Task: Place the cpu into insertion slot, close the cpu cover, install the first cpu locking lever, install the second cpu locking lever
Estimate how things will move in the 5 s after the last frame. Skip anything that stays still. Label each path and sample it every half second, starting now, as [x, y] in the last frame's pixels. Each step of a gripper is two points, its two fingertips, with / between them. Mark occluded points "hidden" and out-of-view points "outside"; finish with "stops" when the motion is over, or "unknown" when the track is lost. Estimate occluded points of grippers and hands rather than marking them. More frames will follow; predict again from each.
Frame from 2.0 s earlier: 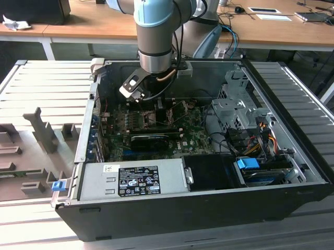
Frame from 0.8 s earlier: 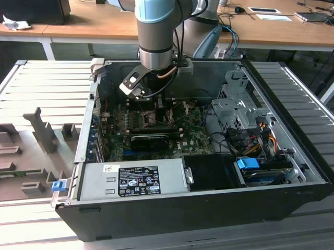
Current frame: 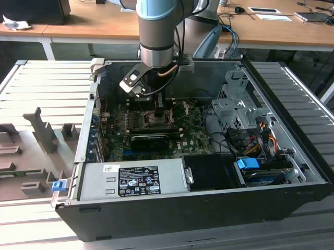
gripper: [160, 117]/[160, 117] [160, 116]/[160, 116] [160, 116]/[160, 116] [161, 115]/[161, 115] [161, 114]/[161, 113] [162, 110]/[162, 110] [163, 109]/[163, 109] [165, 109]/[165, 109] [167, 109]/[167, 109] stops

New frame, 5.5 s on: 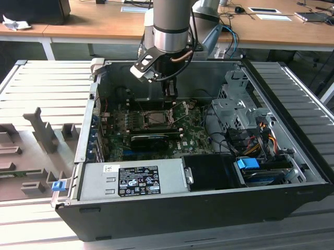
gripper: [169, 108]/[169, 108] [169, 107]/[169, 107] [172, 107]/[172, 107] [174, 107]/[174, 107] [177, 107]/[177, 107] [178, 106]/[178, 106] [180, 106]/[180, 106] [182, 106]/[182, 106] [185, 106]/[185, 106] [190, 107]/[190, 106] [194, 107]/[194, 107]

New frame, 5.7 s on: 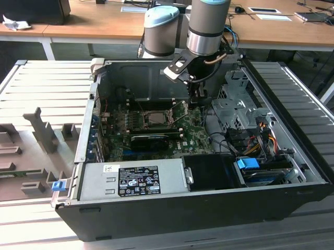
gripper: [193, 109]/[193, 109] [190, 110]/[190, 109] [190, 110]/[189, 109] [189, 110]/[188, 109] [187, 110]/[187, 109] [186, 110]/[186, 109] [185, 110]/[185, 109] [185, 110]/[185, 109] [184, 110]/[184, 110] stops

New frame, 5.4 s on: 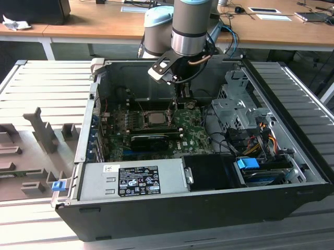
metal CPU socket cover: [172, 109] [172, 109] [171, 109] [170, 109] [170, 109] [169, 109] [169, 109] [163, 114] [157, 118] stops
gripper: [181, 110]/[181, 110] [180, 110]/[180, 110] [180, 110]/[180, 110] [179, 110]/[179, 110] [178, 110]/[178, 110] [177, 110]/[177, 110] [177, 110]/[177, 110] [176, 110]/[176, 110] stops

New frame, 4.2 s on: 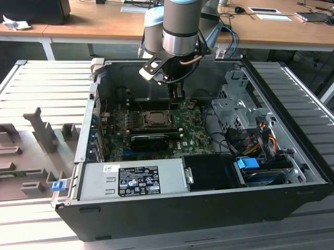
gripper: [175, 110]/[174, 110] [174, 110]/[174, 110] [173, 110]/[173, 110] [166, 111]/[166, 111] [162, 111]/[162, 111] [160, 112]/[160, 111] [159, 111]/[159, 111] [159, 109]/[159, 109] [159, 105]/[159, 105] [159, 102]/[159, 102] [159, 102]/[159, 102]

